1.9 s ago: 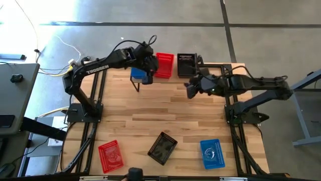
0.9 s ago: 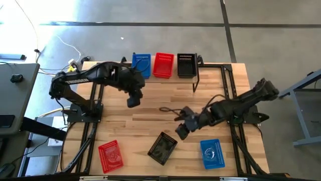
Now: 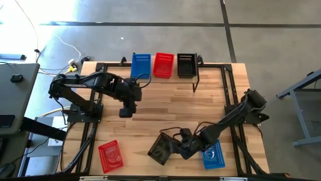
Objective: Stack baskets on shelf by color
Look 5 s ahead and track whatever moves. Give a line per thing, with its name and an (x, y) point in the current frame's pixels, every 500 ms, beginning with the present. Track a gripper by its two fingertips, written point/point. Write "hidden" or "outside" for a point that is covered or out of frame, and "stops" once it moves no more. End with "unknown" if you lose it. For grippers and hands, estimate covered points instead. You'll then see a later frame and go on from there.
black plastic basket: (162, 148) (162, 148) (162, 148) (163, 150) (167, 135) (177, 104) (187, 74) (191, 56) (191, 52) (189, 57) (187, 61)
robot's right gripper: (174, 150)/(179, 150) (171, 150)/(176, 151) (170, 148)/(174, 149) (171, 145)/(171, 145) (173, 130)/(173, 130) (184, 96)/(184, 96) (197, 68)/(197, 68) (199, 48)/(199, 48) (196, 49)/(196, 49) (194, 55)/(194, 55) (193, 59)/(193, 59)

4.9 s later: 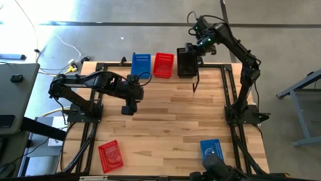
robot's left gripper: (141, 95)/(140, 101) (141, 95)/(140, 101) (141, 95)/(140, 101) (138, 95)/(137, 102) (131, 101)/(131, 107) (130, 107)/(129, 113) (130, 109)/(128, 116) (131, 109)/(130, 116) (137, 110)/(137, 117) stops
robot's right gripper: (193, 57)/(193, 57) (194, 58)/(194, 58) (192, 57)/(195, 57) (191, 59)/(194, 59) (186, 76)/(189, 74) (184, 90)/(187, 88) (191, 114)/(195, 112) (207, 128)/(211, 126) (217, 140)/(221, 138) (219, 147)/(222, 145) (218, 149)/(220, 148)

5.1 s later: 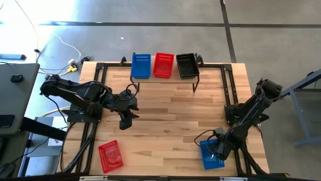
blue plastic basket: (212, 154) (198, 149) (183, 137) (169, 124) (161, 121) (155, 119) (153, 117) (149, 116) (145, 115) (145, 114) (146, 111)
robot's left gripper: (139, 111)/(139, 117) (139, 109)/(140, 115) (141, 110)/(141, 116) (142, 114)/(141, 121) (144, 123)/(142, 130) (145, 129)/(143, 136) (146, 128)/(144, 134) (144, 127)/(141, 134) (142, 125)/(140, 130) (141, 127)/(141, 127) (141, 127)/(141, 127)
robot's right gripper: (218, 148)/(219, 148) (207, 146)/(207, 146) (190, 130)/(190, 130) (178, 121)/(178, 121) (169, 116)/(169, 116) (164, 115)/(164, 115) (162, 114)/(162, 114) (158, 113)/(158, 113) (153, 114)/(153, 114) (154, 112)/(155, 112) (154, 105)/(158, 104)

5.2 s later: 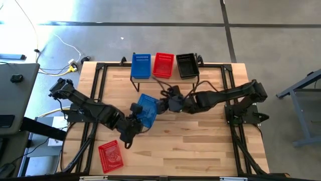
blue plastic basket: (147, 111) (145, 86) (141, 64) (139, 59) (140, 60) (141, 63) (141, 65) stops
robot's left gripper: (142, 123)/(142, 123) (144, 101)/(144, 101) (141, 77)/(141, 77) (141, 72)/(141, 72) (141, 73)/(141, 73) (141, 72)/(141, 73) (139, 68)/(140, 75) (126, 78)/(128, 84) (115, 96)/(118, 100) (109, 111)/(112, 115) (105, 126)/(106, 131)
robot's right gripper: (155, 101)/(159, 100) (164, 81)/(168, 78) (172, 68)/(176, 65) (174, 67)/(177, 64) (176, 70)/(179, 67) (176, 70)/(179, 67) (176, 70)/(179, 67) (175, 71)/(179, 68) (178, 77)/(182, 75) (178, 89)/(182, 87) (179, 95)/(183, 92)

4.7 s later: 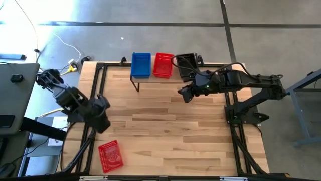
red plastic basket: (111, 156) (111, 156) (111, 156) (111, 156) (111, 156) (111, 156) (124, 152) (138, 144) (147, 131) (150, 123) (150, 124)
robot's left gripper: (107, 117)/(110, 122) (103, 130)/(103, 137) (105, 140)/(106, 146) (106, 142)/(107, 148) (107, 140)/(107, 146) (107, 144)/(107, 145) (111, 147)/(111, 147) (130, 136)/(130, 136) (139, 124)/(139, 124) (140, 118)/(140, 118) (140, 120)/(140, 120)
robot's right gripper: (178, 92)/(182, 89) (180, 97)/(183, 94) (180, 98)/(183, 95) (180, 99)/(183, 95) (180, 99)/(183, 95) (180, 99)/(183, 96) (174, 110)/(176, 105) (174, 121)/(173, 114) (172, 128)/(169, 122) (168, 133)/(164, 127) (165, 131)/(162, 127)

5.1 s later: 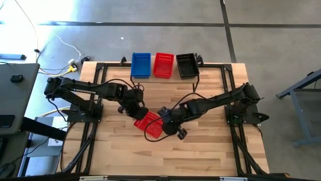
red plastic basket: (149, 124) (152, 123) (157, 121) (159, 112) (158, 93) (161, 74) (163, 59) (165, 60) (165, 65) stops
robot's left gripper: (140, 120)/(140, 120) (144, 115)/(145, 115) (145, 107)/(147, 109) (144, 100)/(145, 101) (140, 92)/(141, 94) (138, 91)/(139, 93) (137, 89)/(138, 91) (137, 88)/(138, 90) (137, 88)/(138, 89) (137, 92)/(138, 94) (133, 99)/(133, 102)
robot's right gripper: (166, 131)/(163, 127) (165, 130)/(165, 130) (165, 131)/(165, 131) (166, 127)/(166, 127) (160, 106)/(160, 106) (162, 80)/(162, 80) (166, 72)/(166, 72) (168, 73)/(168, 73) (169, 74)/(169, 72) (168, 74)/(169, 70) (159, 83)/(160, 79)

